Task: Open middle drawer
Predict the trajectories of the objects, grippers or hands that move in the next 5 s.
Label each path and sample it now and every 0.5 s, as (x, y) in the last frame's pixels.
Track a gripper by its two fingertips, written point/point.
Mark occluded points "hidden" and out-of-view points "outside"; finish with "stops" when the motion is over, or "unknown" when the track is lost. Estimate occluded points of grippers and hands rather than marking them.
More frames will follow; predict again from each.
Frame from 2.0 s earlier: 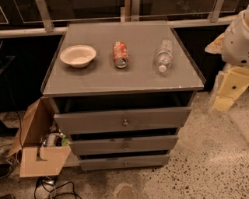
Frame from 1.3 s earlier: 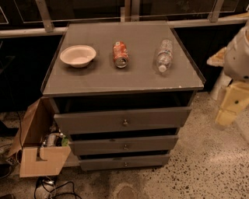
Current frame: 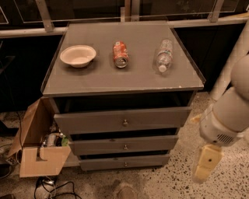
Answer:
robot gripper: (190, 120)/(196, 181) (186, 127)/(187, 183) (182, 136)/(181, 188) (169, 139)/(171, 185) (164, 140)/(167, 185) (160, 146)/(159, 186) (157, 144)/(153, 181) (157, 143)/(152, 180) (156, 139)/(151, 176) stops

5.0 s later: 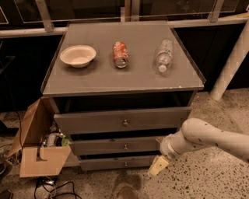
robot gripper: (156, 139)/(150, 175) (153, 140)/(147, 175) (149, 135)/(143, 169) (151, 136)/(144, 168) (157, 136)/(148, 167) (155, 135)/(146, 166) (153, 131)/(145, 164) (153, 132)/(144, 163) (153, 132)/(143, 162) (151, 133)/(141, 164) (151, 135)/(142, 168)

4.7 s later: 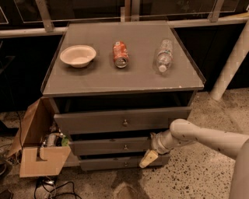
gray wooden drawer with knob: (124, 143) (124, 145) (124, 148) (124, 150) stops
robot gripper: (151, 134)/(141, 166) (152, 136)/(142, 170) (155, 141)/(146, 174) (157, 141)/(150, 175) (156, 132)/(149, 166) (155, 137)/(147, 170) (154, 142)/(146, 174) (162, 140)/(154, 174) (162, 139)/(156, 173) (160, 140)/(155, 174) (157, 138)/(152, 172)

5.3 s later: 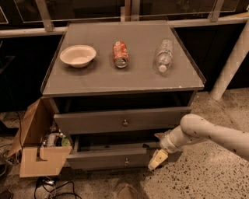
robot gripper: (154, 135)/(150, 168) (152, 140)/(148, 172) (153, 145)/(148, 177) (156, 147)/(152, 181) (161, 151)/(161, 185) (160, 146)/(159, 180) (160, 145)/(159, 179) (158, 145)/(156, 180) (156, 146)/(154, 181) (153, 149)/(151, 185) (153, 150)/(151, 187)

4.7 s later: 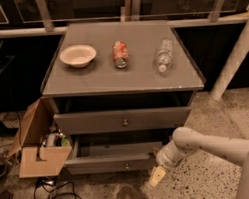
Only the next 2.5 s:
gray wooden drawer with knob: (124, 153) (124, 154) (124, 156) (124, 158) (124, 159) (124, 160)
robot gripper: (153, 149)/(150, 187) (153, 151)/(151, 188) (155, 154)/(153, 191) (157, 157)/(155, 195) (157, 158)/(156, 196) (160, 162)/(159, 197)

